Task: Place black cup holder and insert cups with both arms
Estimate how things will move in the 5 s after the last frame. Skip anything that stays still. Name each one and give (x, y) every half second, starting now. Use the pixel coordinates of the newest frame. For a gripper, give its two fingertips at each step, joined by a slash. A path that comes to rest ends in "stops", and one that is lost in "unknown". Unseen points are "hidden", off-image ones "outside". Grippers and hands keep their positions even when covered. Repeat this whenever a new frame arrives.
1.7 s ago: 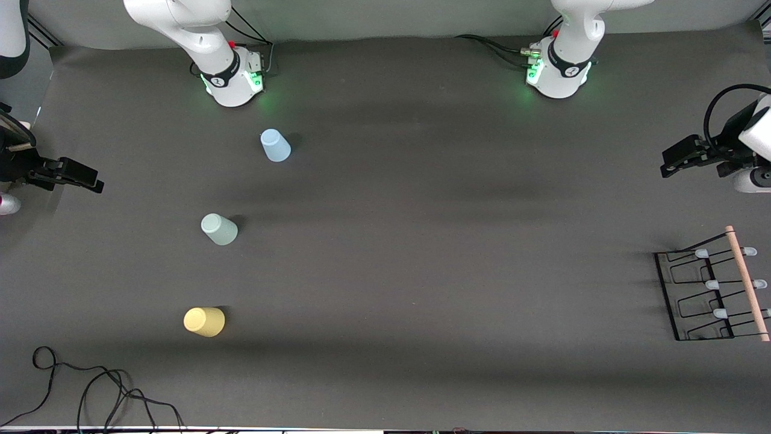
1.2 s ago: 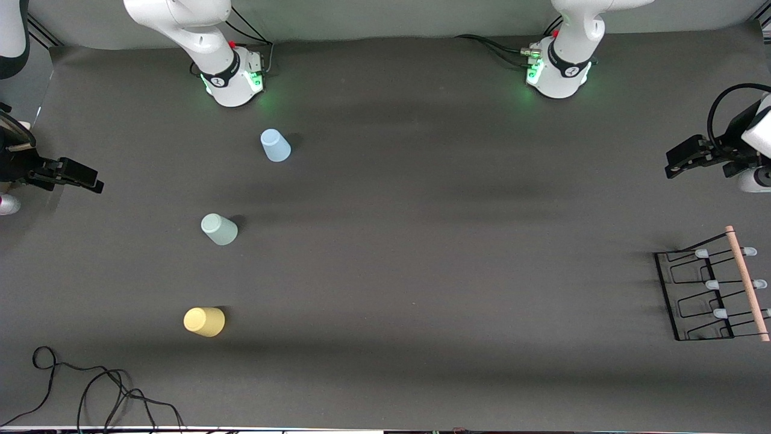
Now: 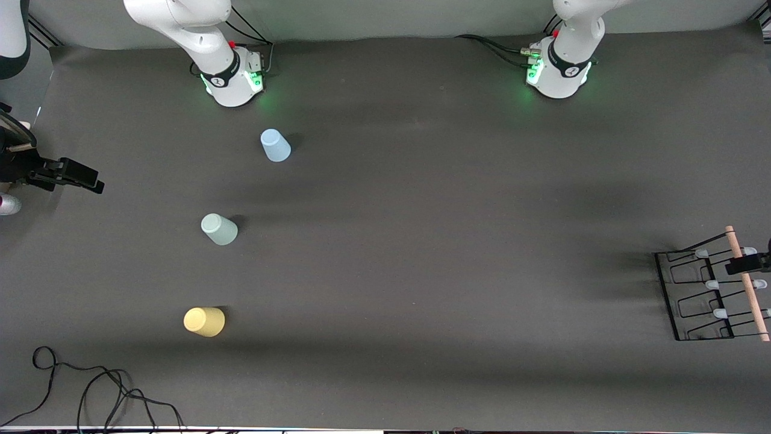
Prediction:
black wire cup holder with wooden handle: (713, 289) (713, 289) (705, 286) (695, 283) (661, 273) (558, 247) (473, 228) (436, 227) (416, 228) (410, 227) (405, 227)
robot's left gripper: (731, 270)/outside (724, 276)/(759, 273) (727, 275)/(743, 274) (738, 275)/(742, 275) (688, 263)/(692, 263) (565, 241)/(569, 241) (475, 206)/(478, 206) (432, 212)/(435, 212) (412, 212)/(416, 212) (404, 214)/(407, 214) (398, 211)/(402, 210)

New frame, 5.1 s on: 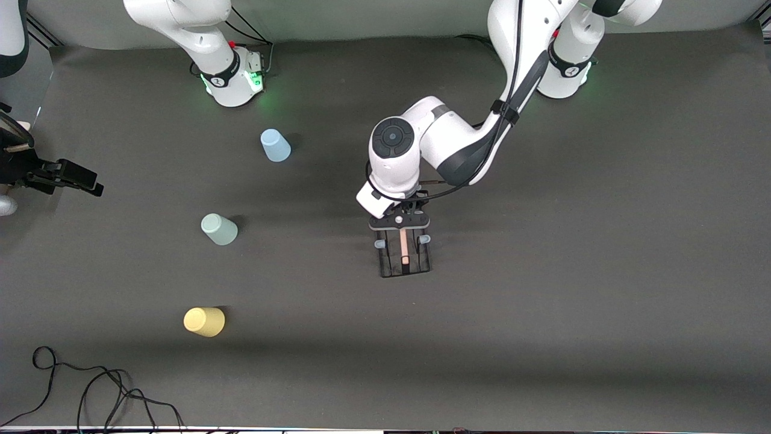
pale green cup: (219, 229) (219, 229) (219, 229) (219, 229) (219, 229) (219, 229) (219, 229) (219, 230) (211, 232) (187, 220) (194, 194)
robot's left gripper: (396, 211)/(404, 211) (393, 221)/(429, 218) (435, 226)/(477, 220) (552, 236)/(599, 230) (670, 196)/(722, 194) (687, 163)/(745, 162) (684, 176)/(739, 174) (679, 177)/(732, 176) stops
robot's right gripper: (56, 190)/(100, 192) (56, 190)/(100, 192) (56, 190)/(100, 192) (96, 181)/(140, 178) (115, 176)/(156, 173) (169, 209)/(203, 205) (195, 222)/(226, 218) (199, 226)/(229, 222) (201, 233)/(222, 230) (160, 214)/(186, 211) (173, 185)/(201, 189)

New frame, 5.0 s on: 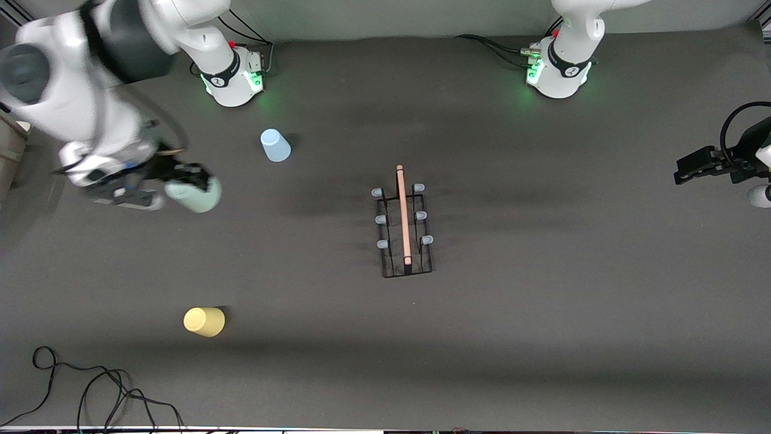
pale green cup: (194, 193) (307, 169) (347, 174) (369, 181) (374, 193) (378, 202) stops
robot's left gripper: (679, 179)/(731, 178) (678, 180)/(730, 179) (677, 180)/(730, 179) (676, 180)/(728, 180) (678, 172)/(733, 171) (675, 169)/(731, 170) (699, 161)/(757, 160) (692, 163)/(750, 161) (693, 168)/(749, 165) (682, 168)/(737, 165) (668, 176)/(721, 173)
robot's right gripper: (178, 184)/(205, 188) (306, 154)/(327, 169) (364, 152)/(383, 169) (363, 167)/(380, 183) (368, 181)/(384, 197) (370, 185)/(391, 206) (339, 174)/(365, 201) (224, 195)/(264, 213) (103, 245)/(149, 245) (142, 301)/(181, 297) (170, 317)/(204, 313)

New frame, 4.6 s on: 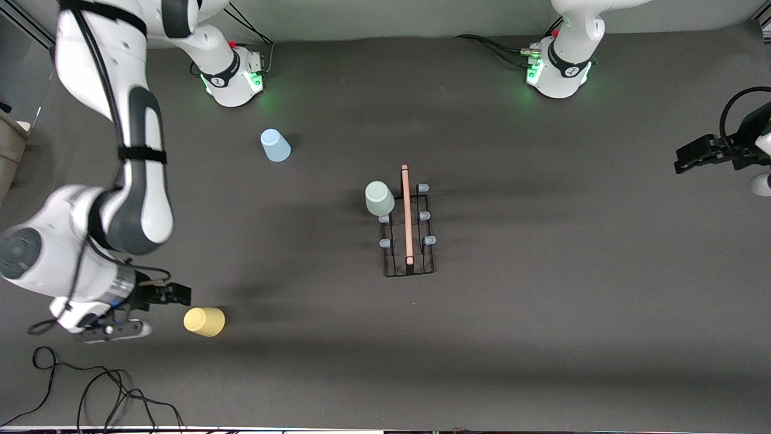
yellow cup: (204, 321) (201, 321) (199, 321) (205, 315) (253, 281) (301, 247) (344, 220) (365, 230) (379, 240) (380, 251) (383, 252)
robot's left gripper: (679, 169)/(734, 165) (667, 176)/(719, 173) (661, 184)/(714, 183) stops
robot's right gripper: (148, 305)/(186, 301) (172, 317)/(206, 313) (184, 320)/(207, 318) (170, 313)/(193, 311) (139, 251)/(167, 253) (256, 201)/(279, 217) (342, 199)/(359, 220) (374, 210)/(389, 231) (369, 222)/(383, 243) (374, 233)/(388, 252) (377, 238)/(392, 259)

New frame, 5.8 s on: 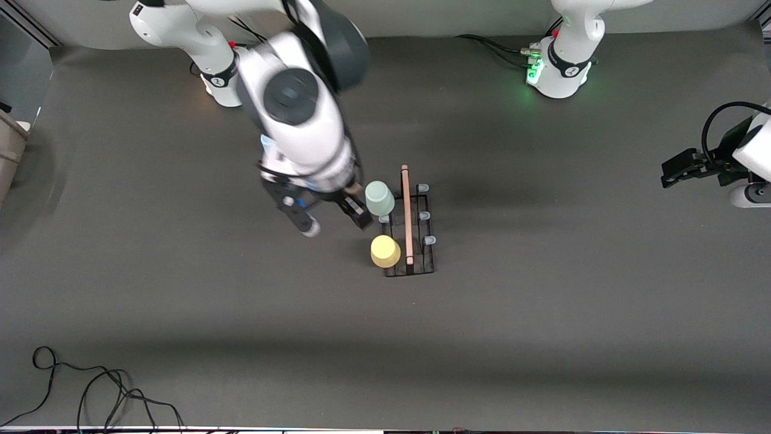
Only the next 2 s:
robot's right gripper: (332, 192)/(359, 222) (214, 170)/(255, 190) (99, 176)/(142, 182) (50, 185)/(94, 185) (46, 186)/(93, 185)

